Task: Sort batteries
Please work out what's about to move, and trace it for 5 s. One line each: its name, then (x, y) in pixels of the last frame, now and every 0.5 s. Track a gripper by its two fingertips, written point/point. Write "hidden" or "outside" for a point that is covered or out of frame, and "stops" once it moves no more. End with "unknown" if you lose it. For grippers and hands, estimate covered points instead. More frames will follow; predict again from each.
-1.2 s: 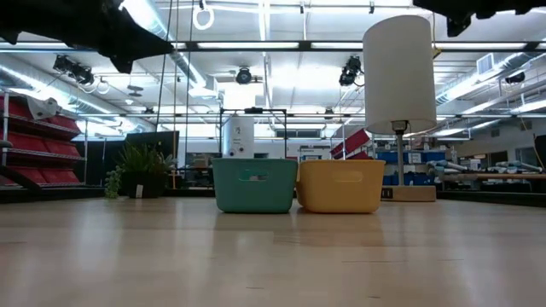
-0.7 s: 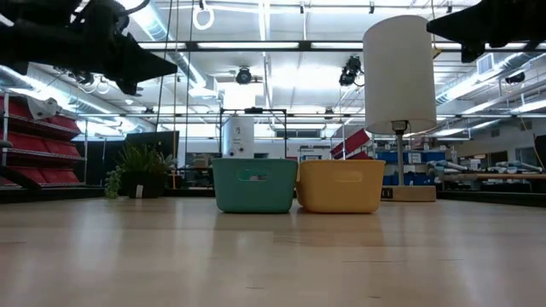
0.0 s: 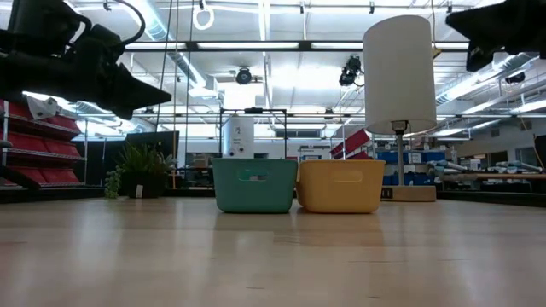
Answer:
robot's left gripper: (171, 96)/(171, 96) (167, 110)/(167, 110) (150, 107)/(150, 107) (146, 89)/(145, 89) (144, 83)/(144, 83) (145, 86)/(145, 85) (147, 75)/(146, 74) stops
robot's right gripper: (448, 22)/(448, 22) (446, 31)/(446, 31) (446, 33)/(446, 33) (441, 48)/(441, 48) (432, 75)/(432, 75) (433, 75)/(433, 75) stops

